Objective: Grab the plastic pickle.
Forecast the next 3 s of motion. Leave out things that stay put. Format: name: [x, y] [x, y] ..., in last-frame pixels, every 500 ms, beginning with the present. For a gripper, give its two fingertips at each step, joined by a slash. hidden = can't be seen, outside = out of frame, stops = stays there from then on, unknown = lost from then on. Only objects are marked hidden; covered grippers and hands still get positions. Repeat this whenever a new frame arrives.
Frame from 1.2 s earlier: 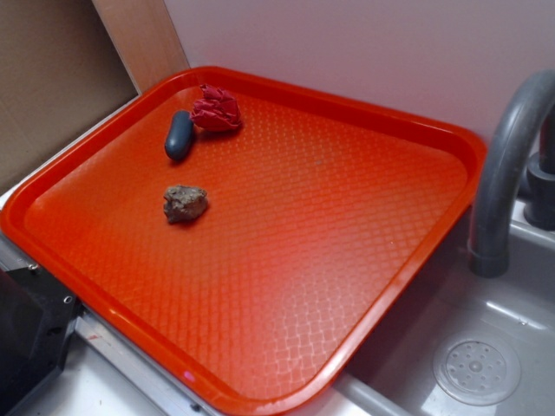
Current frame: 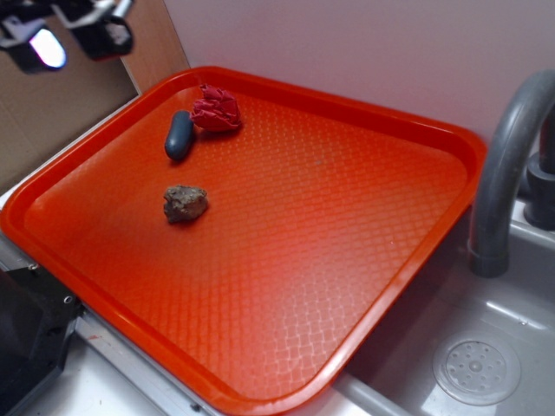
dark green plastic pickle: [179, 135] [179, 135] [179, 135] [179, 135] [178, 137] [153, 85] [138, 54]
robot's right gripper: [53, 66]/[108, 53] [115, 92]/[168, 83] [145, 127]/[196, 122] [162, 148]/[209, 142] [163, 150]/[194, 147] [142, 107]/[174, 108] [118, 42]/[148, 46]

